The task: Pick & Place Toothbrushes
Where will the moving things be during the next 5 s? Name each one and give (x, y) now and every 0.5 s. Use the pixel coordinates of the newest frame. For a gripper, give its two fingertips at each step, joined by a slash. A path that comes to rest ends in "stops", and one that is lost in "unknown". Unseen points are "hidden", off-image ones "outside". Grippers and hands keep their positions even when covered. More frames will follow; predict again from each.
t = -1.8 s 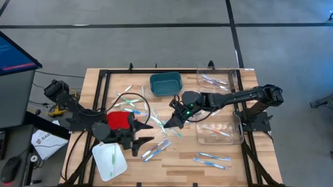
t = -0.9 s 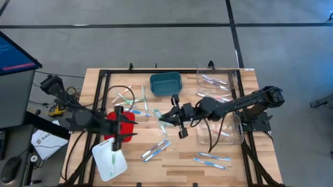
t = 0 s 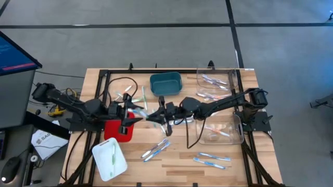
green and white toothbrush: (148, 116) (147, 115) (146, 113) (145, 113) (143, 113) (137, 118) (129, 137) (120, 161) hidden hidden hidden
robot's left gripper: (145, 108)/(144, 118) (145, 108)/(144, 119) (148, 112)/(148, 115) (147, 112)/(147, 112) (146, 107)/(146, 108) (140, 113)/(141, 113) (135, 130)/(135, 130) (119, 152)/(120, 152) (107, 152)/(107, 152) (108, 149)/(108, 149) (112, 152)/(112, 152)
robot's right gripper: (146, 118)/(146, 118) (145, 115)/(145, 115) (145, 113)/(145, 113) (145, 116)/(145, 112) (144, 126)/(143, 114) (155, 104)/(157, 92) (166, 90)/(169, 79) (162, 81)/(166, 70) (162, 81)/(166, 70) (161, 85)/(165, 74) (163, 87)/(166, 76)

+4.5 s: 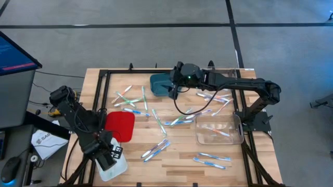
robot's left gripper: (108, 149)/(108, 149) (112, 152)/(112, 152) (110, 152)/(113, 153) (108, 152)/(114, 154) (119, 143)/(123, 144) (127, 127)/(129, 130) (131, 117)/(133, 120) (142, 112)/(144, 115) (148, 113)/(149, 117) (157, 118)/(157, 121) (169, 122)/(169, 126)
robot's right gripper: (161, 85)/(165, 74) (163, 87)/(166, 76) (163, 87)/(166, 76) (163, 87)/(166, 76) (163, 88)/(166, 77) (173, 106)/(169, 95) (188, 110)/(183, 99) (191, 118)/(188, 106) (194, 127)/(192, 114) (199, 134)/(195, 120) (197, 131)/(194, 117)

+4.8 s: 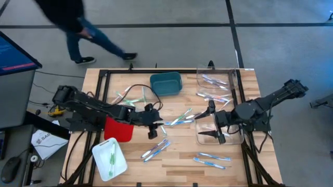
blue and white toothbrush: (179, 123) (179, 123) (179, 123) (179, 123) (179, 123) (180, 123) (179, 123) (174, 119) (167, 106) (162, 91) (169, 76)
green and white toothbrush: (181, 117) (181, 117) (181, 117) (181, 117) (181, 117) (181, 117) (180, 119) (174, 117) (169, 111) (168, 108) (168, 108)
robot's left gripper: (163, 120)/(164, 124) (175, 124)/(175, 128) (181, 121)/(181, 125) (184, 126)/(184, 129) (184, 123)/(184, 126) (182, 121)/(182, 124) (180, 123)/(180, 123) (174, 121)/(174, 121) (167, 99)/(167, 99) (163, 90)/(163, 90) (171, 77)/(171, 77)
robot's right gripper: (198, 133)/(195, 119) (197, 130)/(194, 117) (196, 130)/(194, 116) (196, 128)/(193, 115) (196, 128)/(193, 115) (196, 128)/(193, 115) (196, 128)/(193, 115) (196, 129)/(193, 115) (193, 122)/(192, 109) (189, 109)/(189, 96) (185, 93)/(186, 81)

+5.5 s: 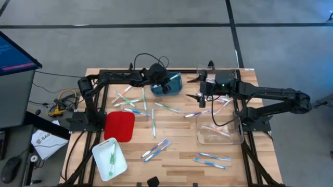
blue and white toothbrush: (167, 81) (167, 81) (167, 83) (166, 85) (166, 87) stops
robot's left gripper: (170, 80)/(170, 80) (169, 81)/(169, 81) (168, 84)/(168, 84) (168, 82)/(168, 83) (168, 81)/(170, 84) (170, 75)/(172, 79) (163, 81)/(165, 86) (158, 89)/(160, 94) (160, 98)/(162, 101) (163, 106)/(164, 110) (164, 116)/(165, 120)

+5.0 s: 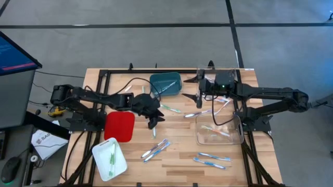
robot's left gripper: (164, 116)/(165, 120) (168, 118)/(168, 123) (168, 118)/(168, 123) (168, 121)/(168, 126) (166, 131)/(165, 137) (165, 138)/(164, 144) (165, 137)/(164, 143) (165, 137)/(164, 143) (165, 137)/(164, 143) (164, 137)/(163, 143) (161, 140)/(160, 146)
robot's right gripper: (182, 94)/(183, 83) (182, 111)/(182, 100) (189, 141)/(187, 131) (207, 169)/(206, 160) (208, 179)/(211, 170) (209, 173)/(214, 163) (207, 171)/(213, 161) (214, 171)/(221, 163) (222, 164)/(230, 157) (223, 162)/(224, 162) (221, 160)/(221, 160)

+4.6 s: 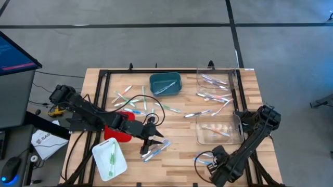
blue and white toothbrush: (214, 156) (214, 156) (214, 156) (214, 156) (214, 157) (212, 159) (210, 162) (210, 163) (210, 163) (209, 163) (207, 165)
robot's left gripper: (163, 137)/(163, 143) (161, 142)/(159, 148) (161, 144)/(160, 150) stops
robot's right gripper: (224, 162)/(224, 161) (220, 158)/(220, 158) (221, 154)/(221, 154) (221, 153)/(221, 153) (219, 155)/(219, 155) (216, 159)/(216, 159) (211, 161)/(211, 161) (212, 161)/(212, 161) (211, 162)/(211, 162) (209, 164)/(209, 164) (206, 167)/(206, 167)

